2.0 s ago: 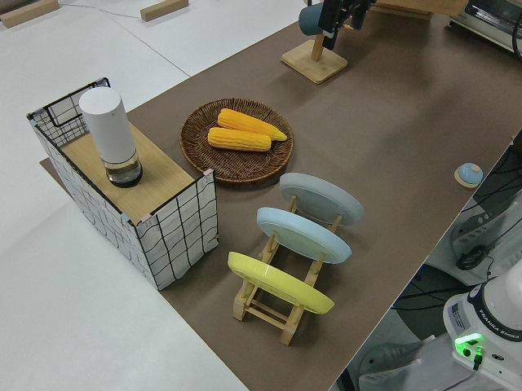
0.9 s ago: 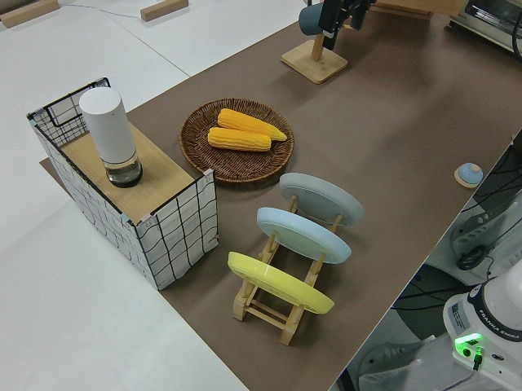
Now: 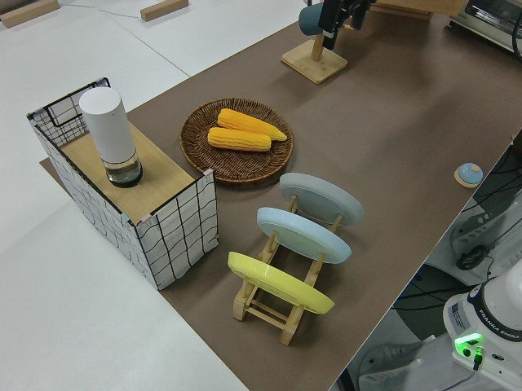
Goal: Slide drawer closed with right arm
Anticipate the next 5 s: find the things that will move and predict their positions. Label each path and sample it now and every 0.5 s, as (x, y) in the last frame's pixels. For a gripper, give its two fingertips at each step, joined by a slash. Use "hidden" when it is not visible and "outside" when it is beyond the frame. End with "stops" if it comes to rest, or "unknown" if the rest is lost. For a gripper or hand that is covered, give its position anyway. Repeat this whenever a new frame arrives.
right gripper: outside outside outside outside outside (447, 22)/(450, 24) (441, 26)/(445, 27) (433, 31)/(437, 32) (427, 25)/(431, 26) (421, 16)/(425, 18) (417, 10)/(420, 12)

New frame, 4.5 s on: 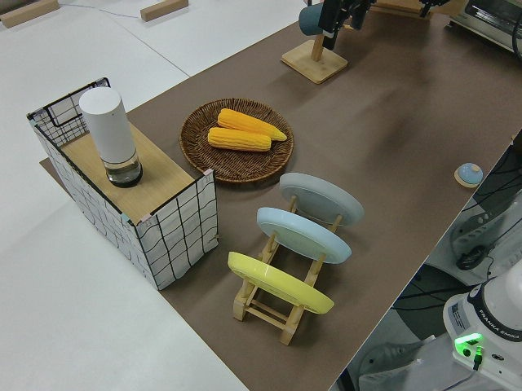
right gripper: (421, 15)/(424, 17) (417, 10)/(420, 11) (413, 4)/(416, 6) (410, 1)/(414, 2) outside outside outside outside outside outside outside

